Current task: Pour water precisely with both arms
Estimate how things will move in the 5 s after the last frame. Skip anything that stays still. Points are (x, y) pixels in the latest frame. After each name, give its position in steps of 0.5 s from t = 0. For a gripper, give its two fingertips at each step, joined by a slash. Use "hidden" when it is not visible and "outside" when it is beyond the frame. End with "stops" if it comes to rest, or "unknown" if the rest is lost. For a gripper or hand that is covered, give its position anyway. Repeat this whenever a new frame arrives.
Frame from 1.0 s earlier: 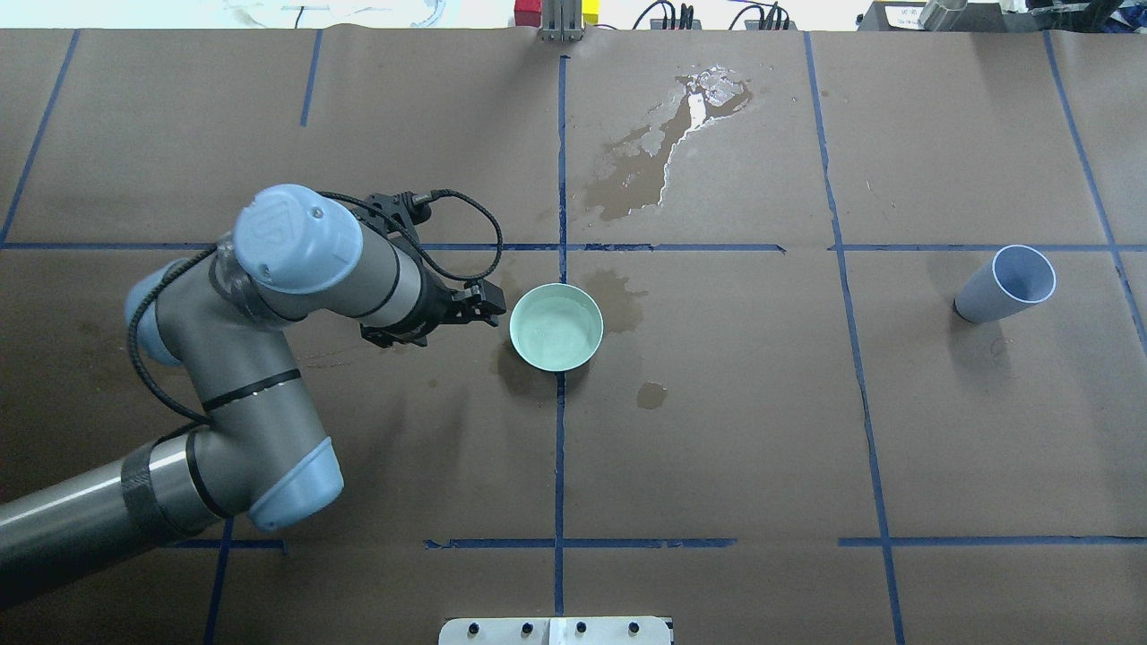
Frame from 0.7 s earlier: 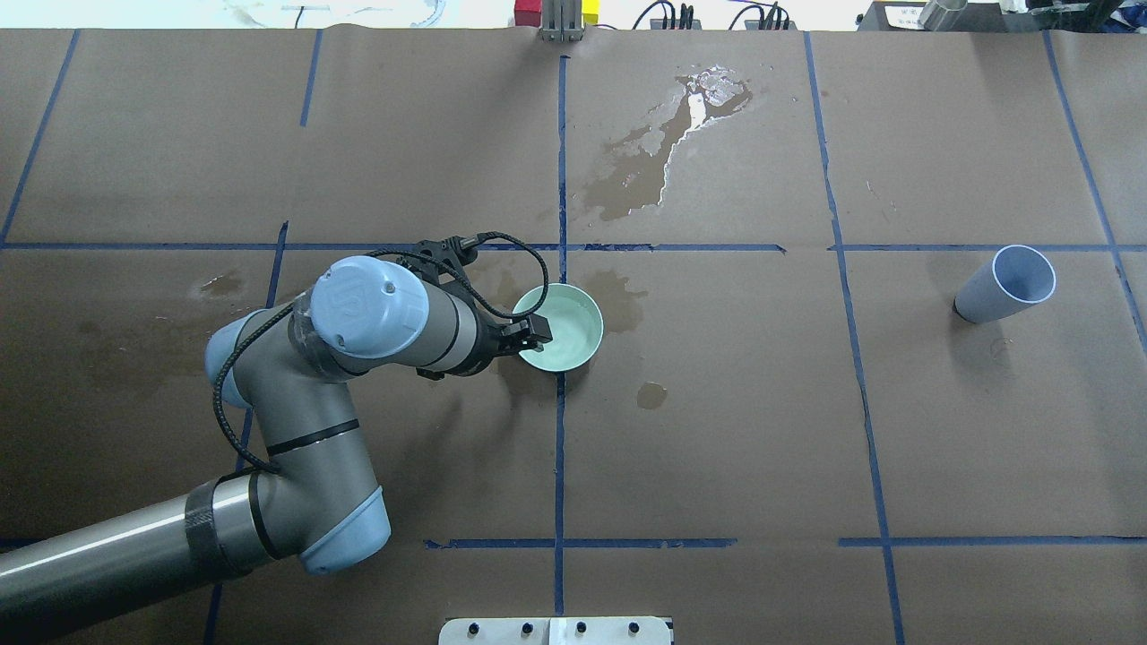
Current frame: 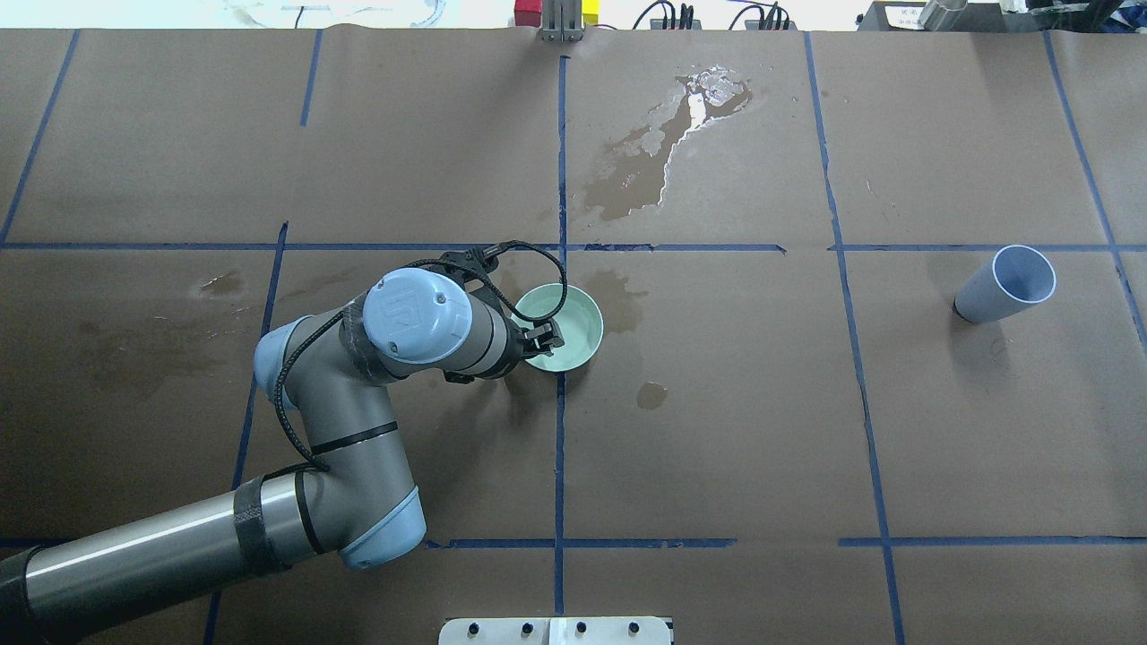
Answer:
pale green bowl: (556, 328) (555, 327) (554, 323) (492, 282) (371, 272) (211, 277) (108, 294) (85, 311) (82, 317) (91, 317) (97, 317)
robot's left gripper: (494, 370)/(547, 349) (516, 360)/(528, 356) (513, 338)/(515, 337) (455, 304)/(457, 304) (339, 291)/(341, 290) (170, 285)/(172, 285) (63, 307)/(65, 307) (50, 322)/(52, 322) (55, 321)/(56, 321) (55, 314)/(74, 313) (38, 304)/(88, 302)

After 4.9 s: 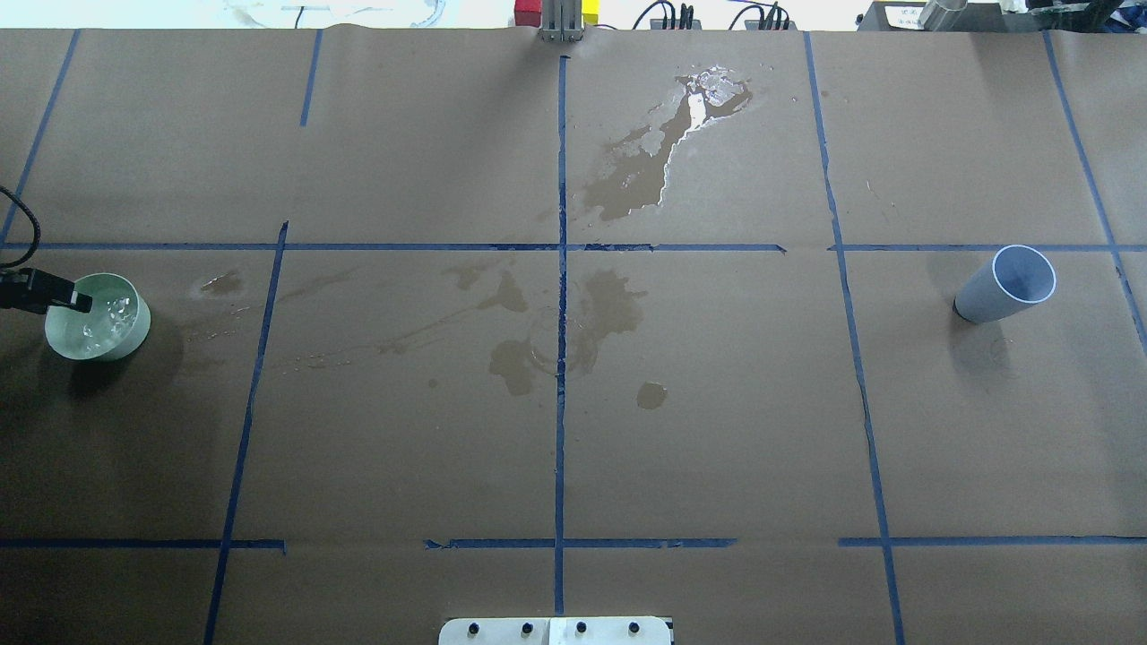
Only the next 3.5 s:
robot's left gripper: (43, 305)/(89, 304) (0, 283)/(54, 285) outside outside outside outside stops

